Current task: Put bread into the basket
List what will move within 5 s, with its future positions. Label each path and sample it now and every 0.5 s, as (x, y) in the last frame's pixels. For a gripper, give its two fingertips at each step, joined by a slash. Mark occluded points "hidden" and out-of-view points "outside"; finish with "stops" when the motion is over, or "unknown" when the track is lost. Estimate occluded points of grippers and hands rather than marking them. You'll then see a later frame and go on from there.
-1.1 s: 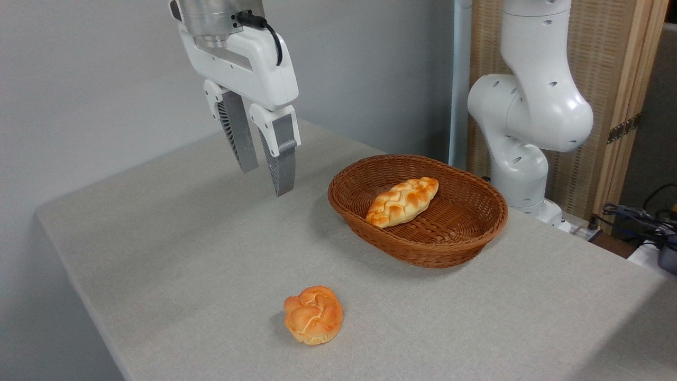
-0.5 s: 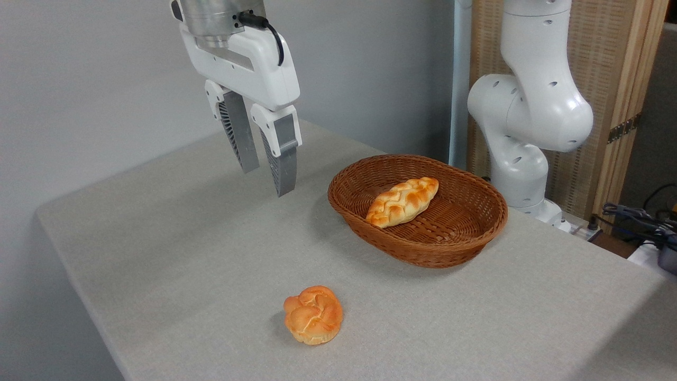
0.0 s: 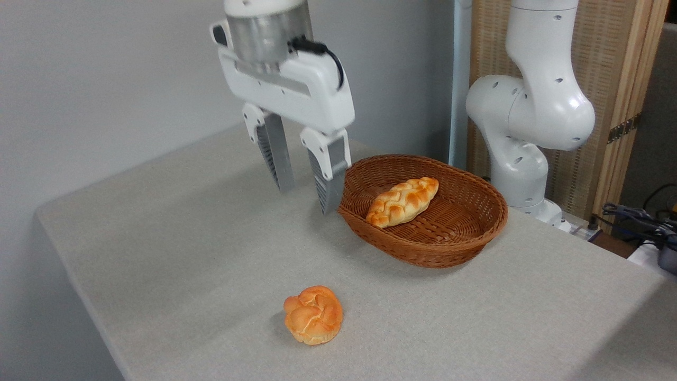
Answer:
round knotted bread roll: (313, 315) (313, 315) (313, 315) (313, 315) (311, 315) (312, 314) (310, 290) (366, 206) (405, 195) (418, 210) (428, 221)
robot gripper: (287, 190)/(330, 213) (286, 250)/(327, 275) (292, 278)/(331, 302) (299, 300)/(335, 321) (297, 302)/(329, 322) (301, 302)/(328, 317) (304, 274)/(320, 285) (359, 194)/(374, 203) (399, 185)/(413, 194) (414, 200)/(427, 208) (411, 200)/(425, 212)

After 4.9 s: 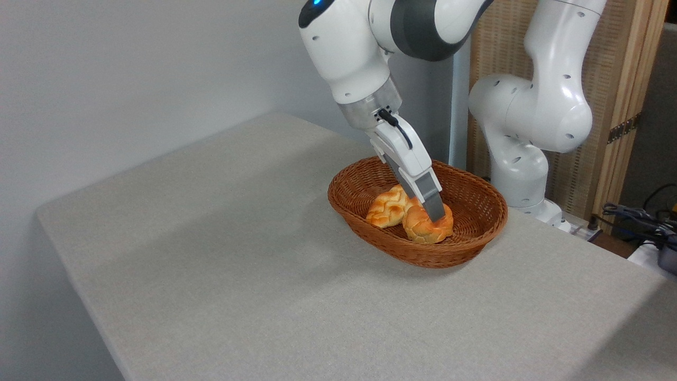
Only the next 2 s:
robot gripper: (426, 212)/(438, 220) (349, 155)/(373, 179) (267, 156)/(301, 179) (260, 163)/(295, 187) (254, 169)/(290, 194)

